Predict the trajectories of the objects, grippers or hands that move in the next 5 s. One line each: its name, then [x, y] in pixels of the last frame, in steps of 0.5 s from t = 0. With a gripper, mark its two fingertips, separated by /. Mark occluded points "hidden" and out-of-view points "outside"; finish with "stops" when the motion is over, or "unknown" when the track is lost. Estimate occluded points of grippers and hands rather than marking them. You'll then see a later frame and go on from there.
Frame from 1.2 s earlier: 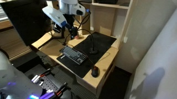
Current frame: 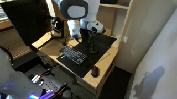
black computer mouse: [95, 71] [95, 71] [95, 71] [95, 71] [95, 71] [95, 71] [95, 71] [95, 71] [94, 70] [92, 66] [90, 62]
gripper: [87, 50]/[83, 42] [90, 59]/[90, 50] [91, 62]/[92, 54] [90, 66]/[94, 59] [90, 71]/[96, 65] [90, 69]/[97, 64] [91, 73]/[98, 69] [90, 74]/[98, 70] [91, 74]/[98, 71] [93, 72]/[99, 69] [89, 65]/[95, 63]

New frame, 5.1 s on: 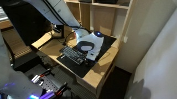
black computer mouse: [89, 61] [88, 61] [89, 67] [90, 68] [90, 67] [90, 65] [87, 64] [87, 64] stops
gripper: [88, 65]/[94, 63] [85, 65]/[91, 63] [85, 69]/[91, 67] [85, 70]/[92, 69] [86, 70]/[93, 69] [87, 67]/[93, 66] [85, 66]/[91, 64] [83, 67]/[89, 65] [83, 68]/[91, 65] [86, 67]/[93, 63] [86, 67]/[93, 63]

